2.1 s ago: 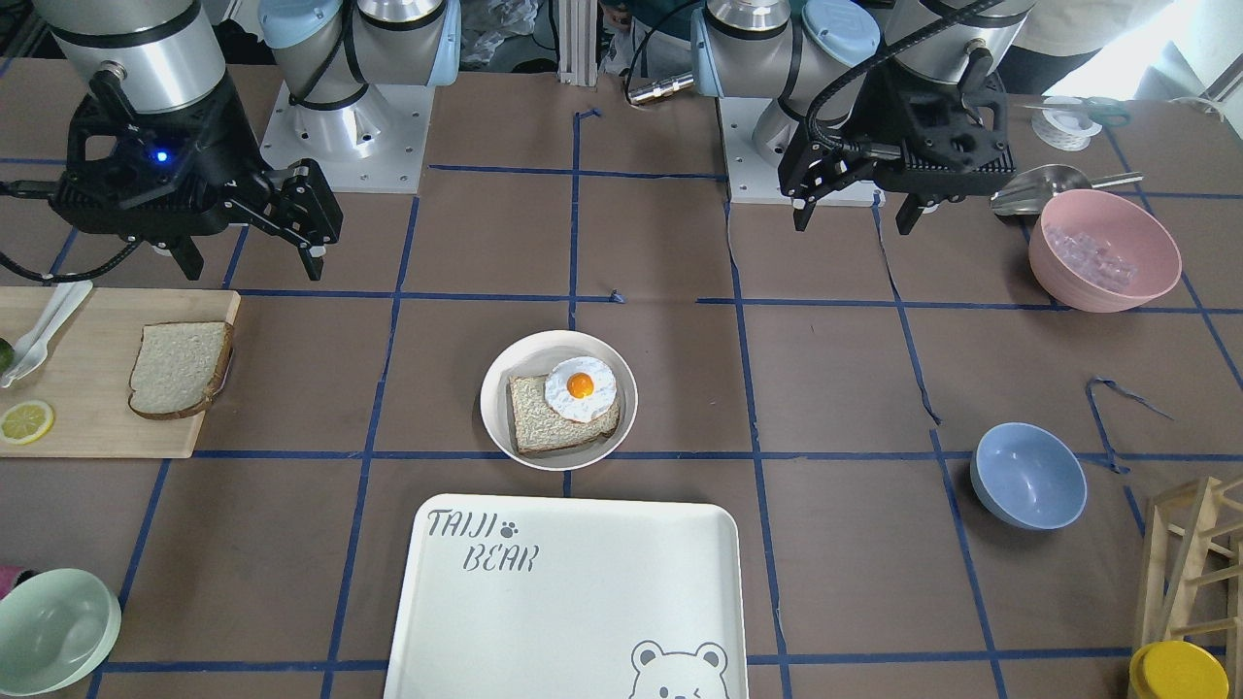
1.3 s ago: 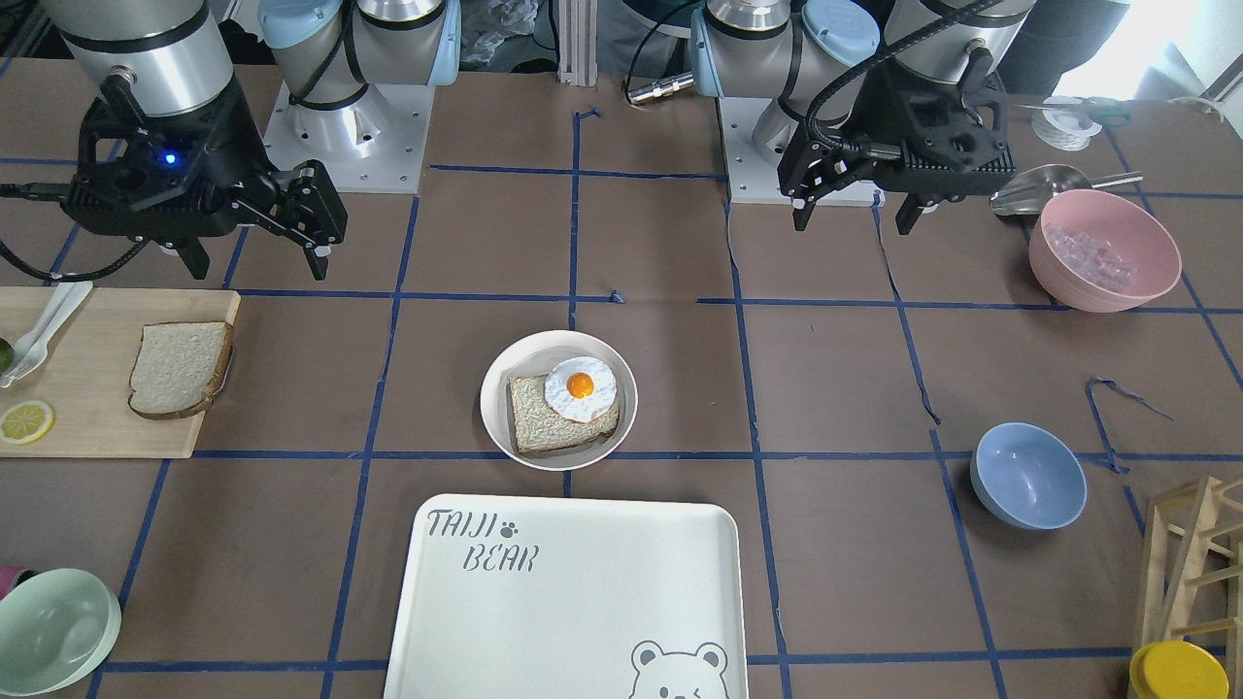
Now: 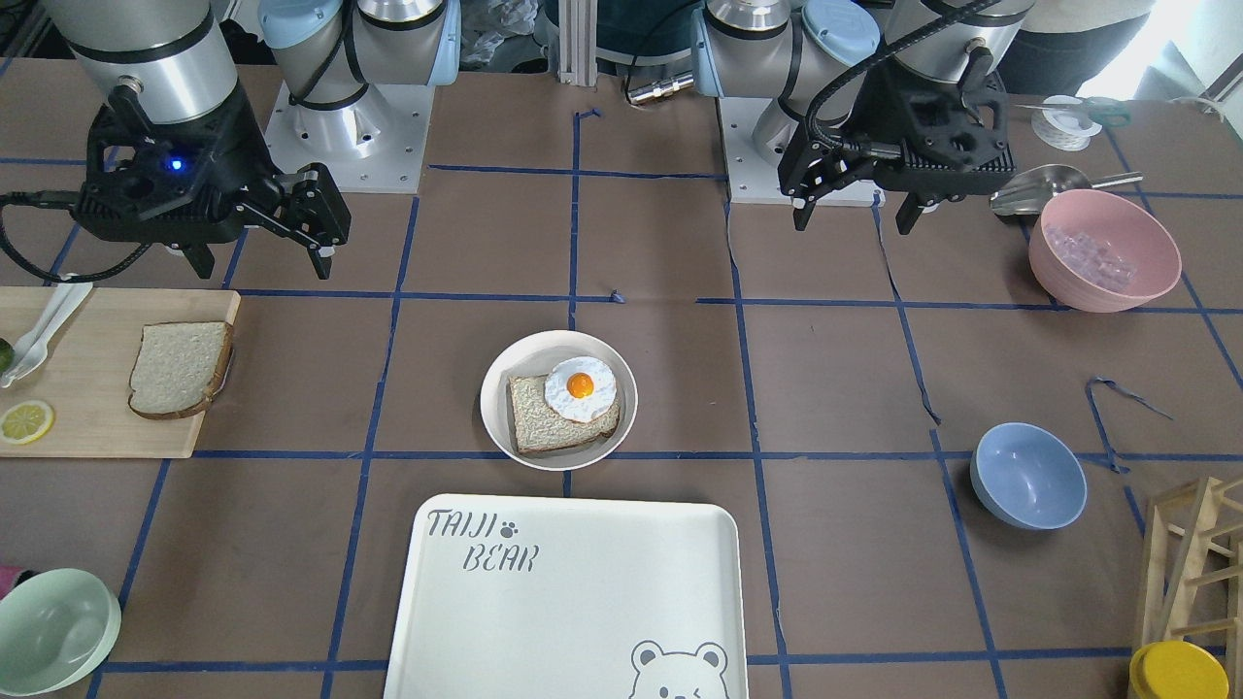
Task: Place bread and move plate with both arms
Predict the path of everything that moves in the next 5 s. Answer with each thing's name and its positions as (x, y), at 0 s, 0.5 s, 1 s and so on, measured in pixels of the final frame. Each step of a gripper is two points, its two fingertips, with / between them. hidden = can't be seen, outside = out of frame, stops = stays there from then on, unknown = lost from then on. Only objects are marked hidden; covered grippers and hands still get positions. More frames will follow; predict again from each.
robot's right gripper: (322, 269)/(215, 267) (314, 275)/(210, 271) (265, 294)/(172, 280) (253, 299)/(173, 282) (254, 302)/(180, 286) (247, 320)/(174, 307) (234, 318)/(166, 308) (233, 321)/(170, 311) (238, 324)/(178, 317) (230, 322)/(184, 317) (215, 321)/(201, 320)

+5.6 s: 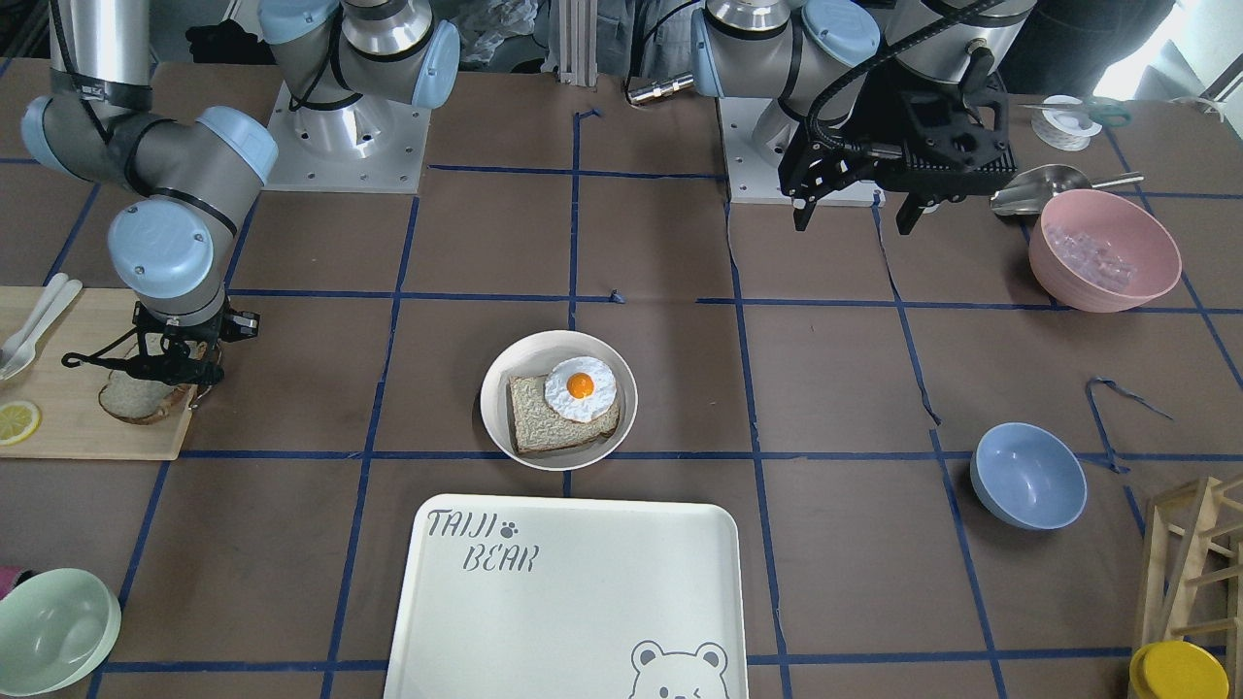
plain bread slice: (148, 384) (217, 396) (287, 407) (388, 395) (510, 376) (526, 379) (542, 383) (553, 385) stops
robot's left gripper: (895, 229)/(802, 226) (895, 229)/(801, 226) (895, 228)/(801, 225) (895, 229)/(802, 226) (897, 230)/(803, 227) (898, 229)/(804, 226) (898, 229)/(804, 226) (898, 229)/(804, 226) (898, 229)/(804, 226) (894, 231)/(801, 227) (851, 260)/(767, 254)
robot's right gripper: (209, 332)/(203, 331) (211, 345)/(205, 344) (297, 339)/(291, 339) (443, 316)/(437, 316) (541, 315)/(536, 315) (563, 320)/(558, 319) (567, 326)/(559, 325) (602, 329)/(545, 323) (559, 327)/(475, 320) (423, 294)/(319, 298) (344, 237)/(227, 245)

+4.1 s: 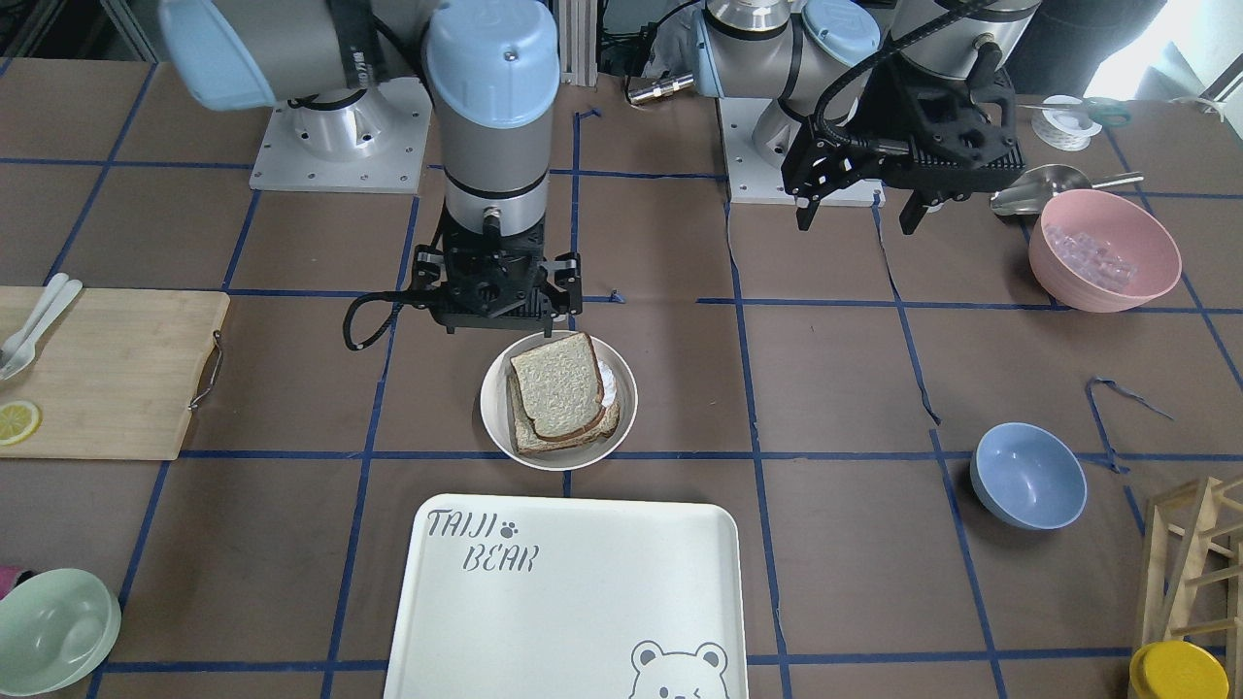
plain bread slice: (557, 386) (557, 386) (557, 386) (557, 386) (557, 386) (557, 386) (562, 388) (566, 389) (571, 416) (576, 480) (579, 534)
round white plate: (557, 400) (557, 400) (557, 400) (557, 400) (557, 400) (557, 400) (562, 401) (566, 403) (571, 430) (576, 496) (579, 549)
bread slice with egg topping: (561, 414) (561, 414) (561, 414) (561, 414) (561, 414) (561, 414) (566, 414) (570, 415) (574, 442) (577, 509) (579, 563)
fried egg: (581, 388) (581, 388) (581, 388) (581, 388) (581, 388) (581, 388) (585, 389) (590, 390) (595, 415) (601, 477) (604, 529)
robot's left gripper: (898, 229)/(804, 225) (893, 232)/(801, 228) (835, 272)/(754, 265) (753, 337)/(691, 333) (703, 361)/(652, 360) (669, 371)/(626, 372) (651, 374)/(622, 374) (637, 378)/(634, 378) (639, 386)/(637, 387) (648, 438)/(645, 438) (657, 538)/(655, 538)
robot's right gripper: (541, 327)/(454, 322) (402, 282)/(295, 287) (333, 236)/(215, 244) (296, 250)/(184, 254) (311, 249)/(202, 256) stops

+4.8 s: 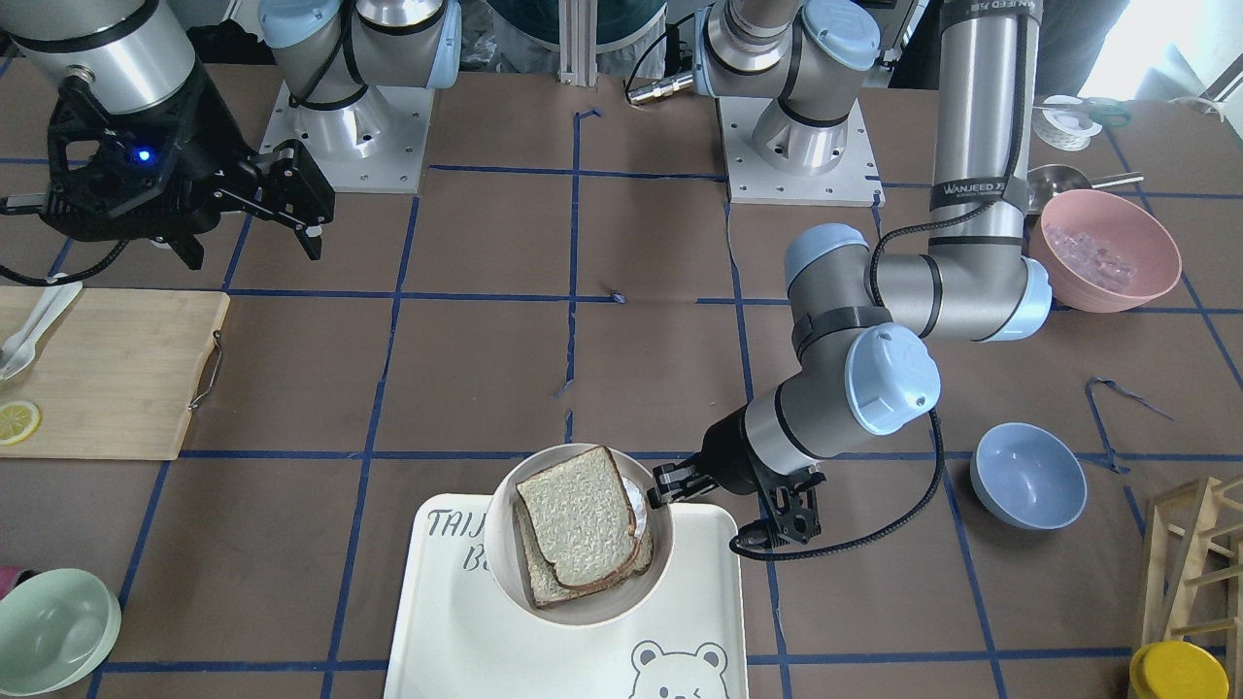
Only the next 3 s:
plain bread slice: (579, 516) (580, 556) (581, 596) (581, 606) stops
round white plate: (579, 534) (579, 569) (579, 605) stops
bread slice with egg topping: (579, 548) (581, 585) (582, 622) stops
fried egg: (604, 513) (604, 551) (604, 588) stops
robot's left gripper: (655, 493)/(653, 493) (656, 575)/(653, 575) (671, 579)/(657, 585) (707, 534)/(647, 553) (749, 405)/(675, 419) (828, 226)/(741, 232) (852, 219)/(761, 217)

